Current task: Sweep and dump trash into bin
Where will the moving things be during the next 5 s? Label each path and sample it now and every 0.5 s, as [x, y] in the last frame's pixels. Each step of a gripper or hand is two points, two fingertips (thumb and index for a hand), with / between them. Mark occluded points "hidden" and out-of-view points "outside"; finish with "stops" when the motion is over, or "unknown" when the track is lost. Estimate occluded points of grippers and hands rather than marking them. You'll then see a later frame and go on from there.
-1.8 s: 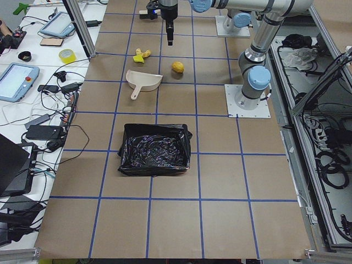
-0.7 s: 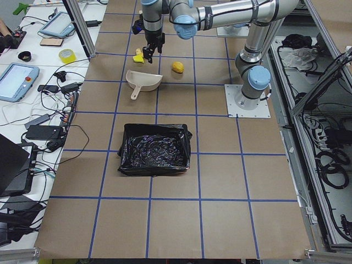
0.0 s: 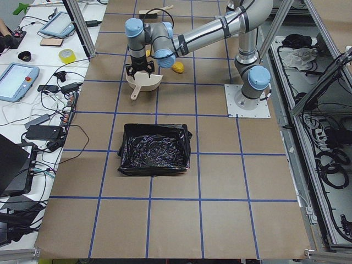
hand brush with black bristles: [153, 13] [153, 13] [153, 13] [153, 13] [153, 13] [153, 13] [153, 11] [151, 14] [149, 20] [148, 29] [148, 39]
robot's left gripper: [135, 80]/[149, 78] [130, 84]/[144, 85] [131, 88]/[144, 89] [132, 90]/[145, 90] [132, 91]/[145, 91] [134, 91]/[147, 90] [137, 91]/[144, 91] [140, 91]/[141, 91] stops
robot's right gripper: outside outside [166, 4]/outside [166, 9]/[162, 3] [167, 13]/[164, 7] [167, 13]/[165, 11] [167, 12]/[166, 10] [165, 8]/[164, 6] [163, 18]/[162, 16] [165, 33]/[165, 31] [162, 44]/[162, 42]

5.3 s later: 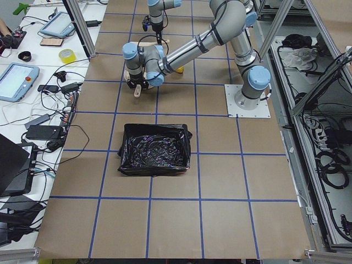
beige dustpan: [141, 79] [141, 79] [141, 80] [141, 80] [142, 80] [148, 83] [154, 85] [159, 85] [163, 85] [168, 85] [168, 85]
hand brush with black bristles: [147, 46] [148, 53] [148, 59] [149, 64] [149, 57] [157, 48] [164, 41] [171, 48] [178, 54] [184, 61] [177, 71]
pale curved bread piece: hidden hidden hidden [143, 74] [144, 75] [151, 78] [157, 80] [162, 81] [167, 81] [171, 81] [171, 81]
yellow sponge piece: hidden hidden hidden [132, 78] [133, 78] [139, 80] [145, 82] [150, 82] [155, 82] [159, 82] [159, 82]
robot's left gripper: [140, 91]/[142, 91] [140, 91]/[142, 91] [141, 91]/[142, 91] [141, 91]/[142, 91] [141, 91]/[142, 91] [143, 92]/[144, 92] [155, 98]/[156, 98] [165, 96]/[167, 96] stops
robot's right gripper: [161, 48]/[161, 45] [162, 53]/[162, 51] [161, 63]/[162, 60] [162, 72]/[163, 69] [163, 65]/[164, 63] [166, 48]/[167, 46] [179, 45]/[180, 43] [188, 55]/[189, 52] [195, 61]/[196, 58] [195, 68]/[196, 66] [189, 75]/[190, 73]

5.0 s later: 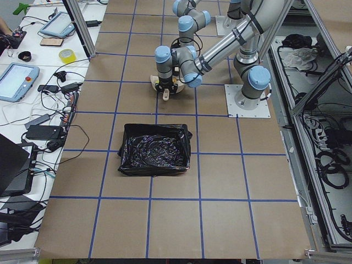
beige dustpan: [168, 85] [167, 85] [165, 85] [162, 84] [155, 87] [147, 89] [153, 107] [164, 131] [175, 154] [176, 154] [175, 151]
hand brush with black bristles: [177, 71] [177, 72] [178, 67] [179, 59] [171, 47] [163, 34] [157, 24] [154, 15] [150, 7] stops
yellow-orange potato-shaped lump: hidden hidden hidden hidden hidden [141, 77] [147, 93] [157, 117] [166, 140] [155, 141] [143, 139]
pale curved bread piece: [171, 81] [170, 82] hidden hidden hidden hidden hidden hidden [175, 150] [164, 151] [152, 153]
yellow sponge piece: [159, 82] hidden hidden [155, 81] [149, 85] [143, 89] [151, 107] [164, 130] [177, 154] hidden hidden
robot's left gripper: [167, 96]/[169, 96] [166, 96]/[167, 96] [163, 96]/[165, 96] [162, 95]/[164, 95] [160, 95]/[161, 95] [155, 100]/[156, 99] [162, 118]/[163, 117] [182, 145]/[183, 143] [196, 159]/[198, 157] [188, 159]/[190, 158] [183, 158]/[185, 157]
robot's right gripper: [189, 75]/[190, 73] [187, 78]/[189, 75] [190, 76]/[192, 73] [190, 68]/[191, 65] [184, 54]/[184, 51] [178, 38]/[178, 35] [171, 22]/[171, 19] [166, 11]/[166, 9] [164, 8]/[164, 6] [165, 9]/[165, 7] [164, 12]/[164, 10]

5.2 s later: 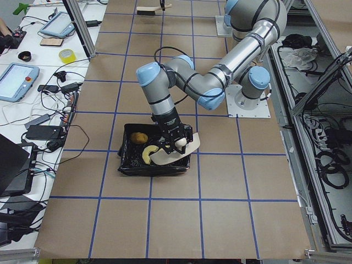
beige dustpan: [175, 150] [167, 148] [160, 146] [154, 143] [152, 134] [154, 127] [161, 121] [168, 115] [171, 112] stops
human hand: outside outside outside outside outside outside outside outside [32, 30]/[40, 29] [44, 42]/[57, 37] [36, 35]/[47, 30]
robot's left gripper: [183, 156]/[185, 155] [177, 150]/[179, 149] [172, 151]/[175, 150] [170, 155]/[172, 154] [170, 150]/[172, 149] [162, 132]/[164, 131] [152, 114]/[153, 113] [149, 107]/[151, 107] [149, 99]/[151, 98] [159, 105]/[169, 92] [181, 112]/[185, 97]
robot's right gripper: [164, 12]/[164, 10] [164, 13]/[165, 11] [164, 13]/[164, 11] [164, 14]/[164, 8] [163, 9]/[164, 2] outside outside outside stops

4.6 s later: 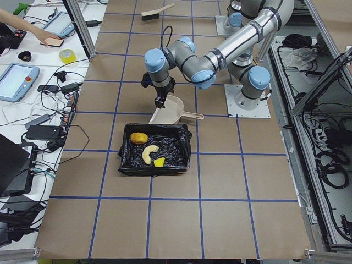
beige dustpan: [171, 112] [171, 112] [171, 112] [171, 112] [170, 111] [159, 107] [149, 100] [140, 77] [139, 75] [140, 80] [141, 83]
human hand: [47, 45]/[60, 38] [33, 33]/[43, 28] [19, 21]/[27, 18] [12, 15]/[18, 13] outside outside outside outside outside outside outside
robot's left gripper: [164, 107]/[172, 93] [184, 113]/[188, 99] [192, 122]/[194, 107] [193, 120]/[194, 106] [192, 120]/[193, 108] [191, 117]/[191, 112] [169, 102]/[172, 98] [152, 87]/[157, 84] [141, 92]/[146, 90] [135, 94]/[141, 94] [134, 93]/[140, 93]

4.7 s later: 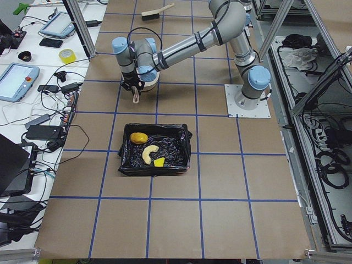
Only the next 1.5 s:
robot's left gripper: [135, 95]/[140, 94] [133, 92]/[141, 91] [136, 75]/[148, 73] [147, 49]/[157, 44]

